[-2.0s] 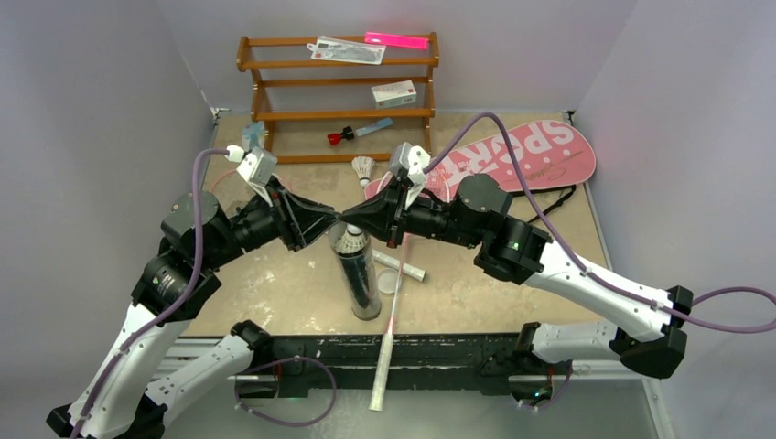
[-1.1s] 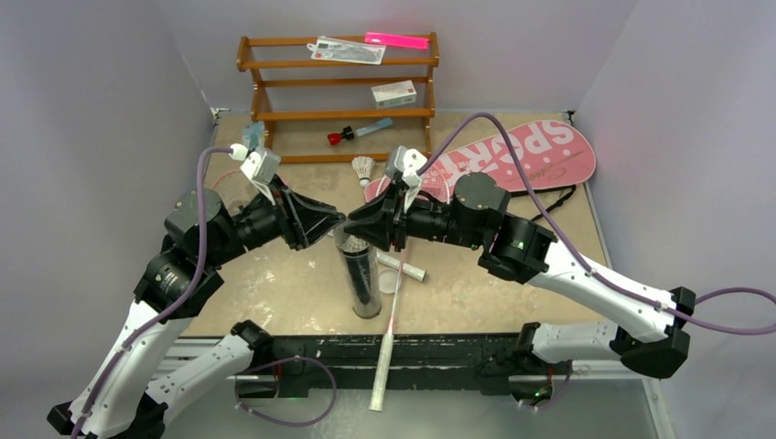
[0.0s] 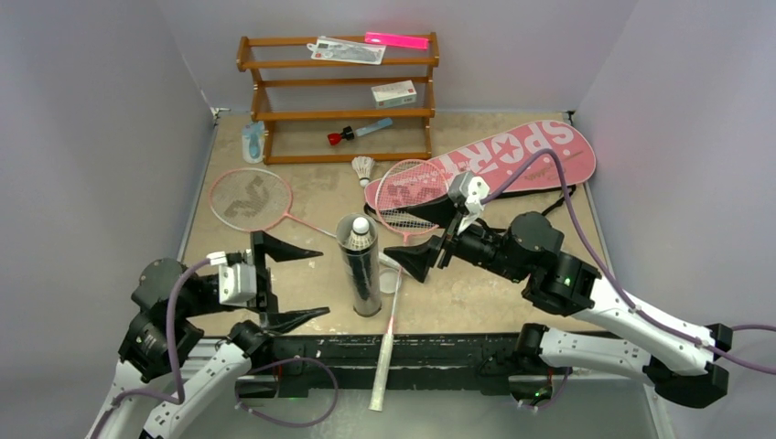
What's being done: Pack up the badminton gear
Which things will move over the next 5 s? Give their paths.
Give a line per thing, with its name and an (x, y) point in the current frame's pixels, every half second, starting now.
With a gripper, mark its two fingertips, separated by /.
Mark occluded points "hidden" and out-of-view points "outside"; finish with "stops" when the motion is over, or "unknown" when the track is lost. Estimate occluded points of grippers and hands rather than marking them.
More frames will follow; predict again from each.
black shuttlecock tube: (363, 267) (363, 267) (363, 266) (364, 264) (361, 257) (331, 243) (296, 231) (293, 229) (288, 230) (279, 229) (287, 236)
white feather shuttlecock: (359, 233) (359, 233) (359, 231) (359, 228) (355, 217) (322, 196) (276, 189) (271, 187) (264, 189) (254, 191) (262, 196)
robot's left gripper: (324, 254)/(330, 306) (336, 246)/(347, 290) (348, 238)/(360, 278) (360, 230)/(370, 271) (363, 236)/(369, 262) (322, 218)/(341, 237) (286, 211)/(312, 224) (282, 210)/(308, 222) (275, 212)/(301, 224) (266, 212)/(294, 225) (271, 217)/(297, 232)
robot's right gripper: (385, 247)/(406, 209) (398, 256)/(418, 218) (407, 259)/(428, 220) (407, 259)/(428, 220) (402, 257)/(426, 222) (393, 237)/(424, 220) (353, 192)/(380, 184) (347, 180)/(367, 176) (352, 179)/(368, 175) (359, 180)/(367, 179) (358, 160)/(366, 158)

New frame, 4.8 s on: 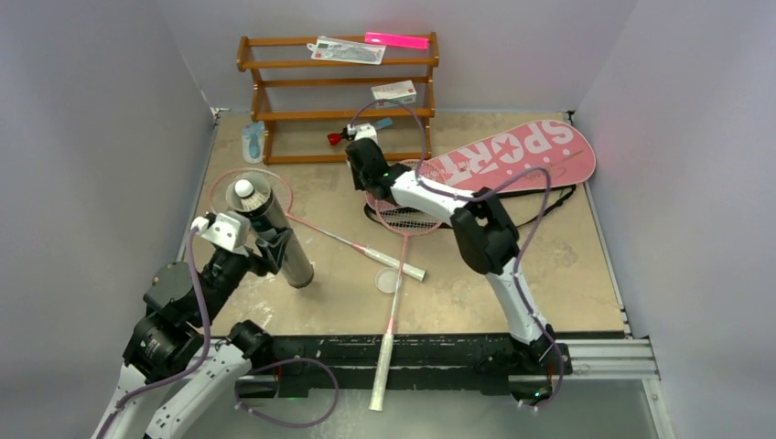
black shuttlecock tube: (275, 230) (304, 245) (335, 240) (354, 226) (364, 227) (363, 230) (361, 239) stops
white feather shuttlecock: (358, 169) (375, 149) (420, 167) (454, 189) (455, 189) (443, 192) (434, 197) (421, 227) (408, 285) (394, 298) (382, 299)
white feather shuttlecock: (249, 193) (282, 201) (317, 189) (337, 173) (352, 182) (352, 187) (358, 202) stops
robot's left gripper: (263, 213)/(290, 227) (294, 224)/(317, 241) (328, 219)/(347, 236) (347, 202)/(365, 220) (358, 204)/(376, 225) (350, 209)/(374, 235) (330, 218)/(357, 244) (314, 238)/(340, 259) (332, 263)/(344, 294) (358, 280)/(361, 306) (361, 289)/(361, 311)
robot's right gripper: (360, 177)/(368, 175) (374, 163)/(382, 159) (418, 184)/(426, 180) (451, 206)/(459, 203) (451, 207)/(460, 203) (442, 208)/(450, 204) (433, 213)/(441, 208) (428, 242)/(434, 237) (419, 301)/(423, 296) (407, 312)/(408, 308) (394, 321)/(395, 317)

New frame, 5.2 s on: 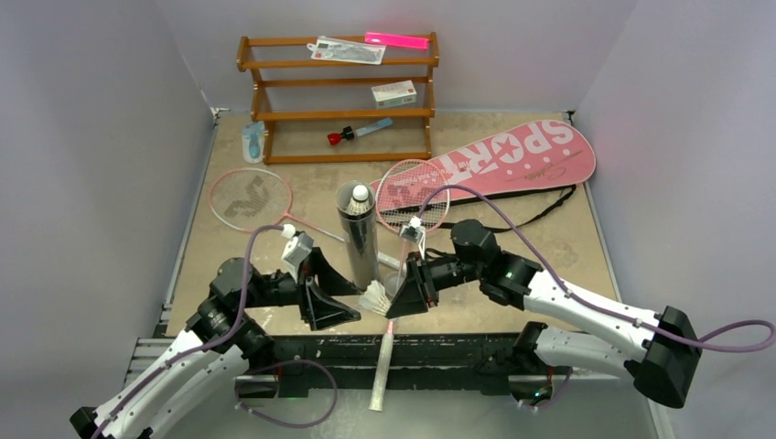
white feather shuttlecock: (376, 300) (372, 299) (365, 292) (355, 275) (361, 273) (362, 273) (361, 273) (391, 258) (404, 217) (390, 186) (395, 181)
robot's left gripper: (362, 291)/(361, 313) (365, 302)/(365, 304) (359, 294)/(359, 295) (344, 274)/(344, 274) (351, 270)/(351, 271) (354, 272)/(353, 272) (354, 273)/(353, 273) (338, 265)/(342, 273) (318, 241)/(337, 262) (329, 219)/(355, 254) (348, 203)/(374, 239)
robot's right gripper: (387, 313)/(389, 309) (381, 308)/(383, 303) (390, 302)/(395, 284) (375, 304)/(383, 281) (375, 283)/(385, 262) (375, 278)/(379, 269) (375, 277)/(379, 269) (394, 270)/(398, 261) (430, 208)/(438, 199) (396, 193)/(405, 183) (411, 188)/(420, 177)

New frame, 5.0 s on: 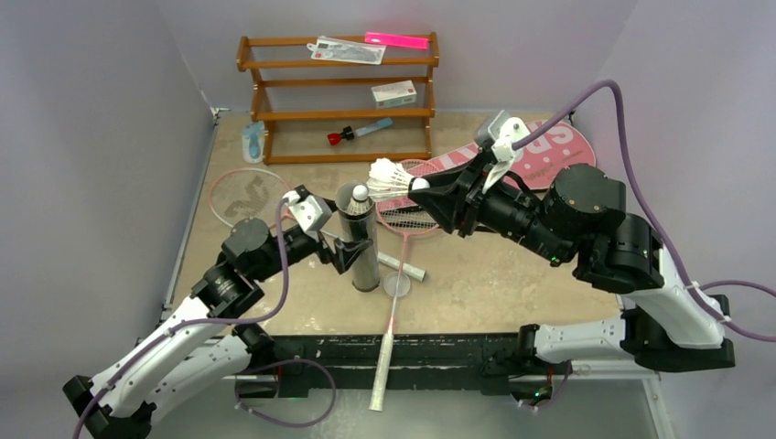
black shuttlecock tube: (361, 238) (362, 239) (362, 240) (361, 243) (364, 245) (366, 247) (369, 247) (373, 247) stops
white feather shuttlecock: (395, 181) (384, 184) (370, 189) (370, 200) (372, 209) (377, 214) (382, 218) (386, 221) (396, 226) stops
white feather shuttlecock: (359, 200) (361, 203) (363, 208) (364, 217) hidden hidden hidden hidden hidden hidden hidden
robot's left gripper: (347, 204)/(373, 240) (359, 201)/(380, 231) (368, 211)/(381, 239) (370, 213)/(381, 242) (373, 216)/(382, 246) (377, 219)/(385, 250) (381, 222)/(387, 253) (388, 225)/(392, 256) (392, 227)/(396, 259) stops
robot's right gripper: (411, 188)/(420, 177) (393, 183)/(402, 172) (385, 192)/(394, 181) (386, 204)/(394, 193) (388, 211)/(396, 200) (390, 216)/(398, 205) (396, 218)/(404, 207) (402, 223)/(410, 212) (412, 229)/(419, 218) stops

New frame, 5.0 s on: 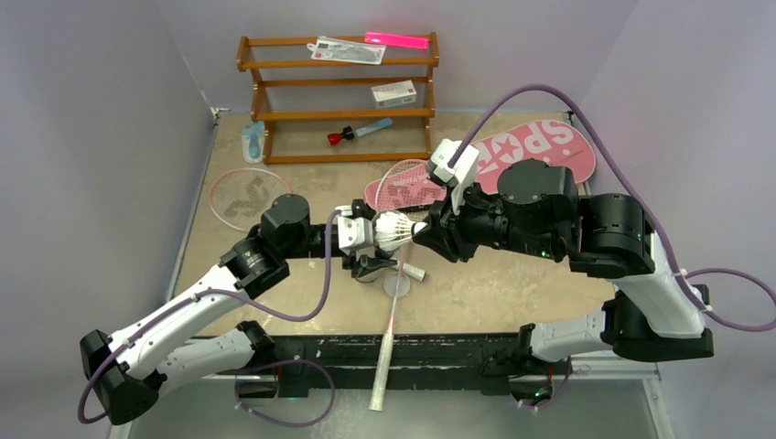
white feather shuttlecock: (398, 230) (398, 232) (399, 234) (404, 233) (403, 230) (394, 225) (380, 221) (380, 216) stops
robot's left gripper: (395, 229)/(397, 261) (395, 230)/(398, 262) (397, 231)/(399, 264) (398, 232)/(399, 265) (397, 233)/(399, 265) (390, 232)/(396, 263) (378, 229)/(388, 259) stops
robot's right gripper: (414, 233)/(421, 222) (414, 235)/(421, 224) (414, 237)/(421, 226) (408, 247)/(425, 218) (402, 246)/(428, 206) (400, 237)/(427, 189) (385, 241)/(412, 195) (380, 235)/(407, 193) (387, 217)/(411, 185) (392, 214)/(416, 182) (389, 214)/(407, 190)

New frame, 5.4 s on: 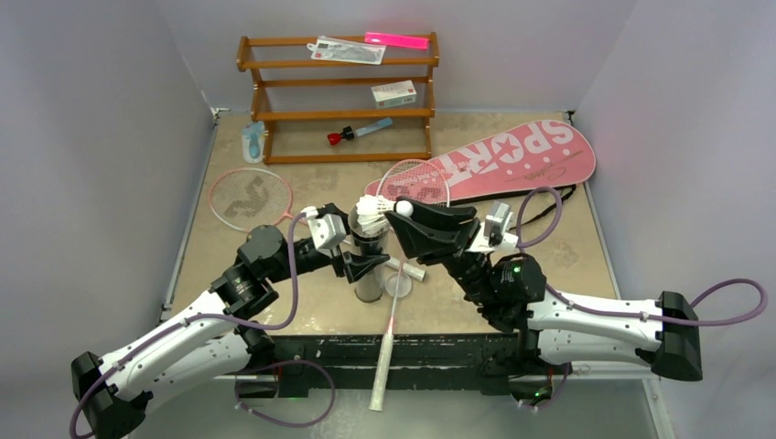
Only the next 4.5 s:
white feather shuttlecock: (381, 212) (375, 198) (374, 195) (375, 204) (375, 204) (374, 209) (372, 214) stops
robot's right gripper: (388, 209)/(397, 197) (382, 197)/(390, 187) (385, 174)/(394, 164) (364, 193)/(373, 184) (374, 184)/(382, 176) (370, 190)/(377, 182) (366, 198)/(373, 190) stops

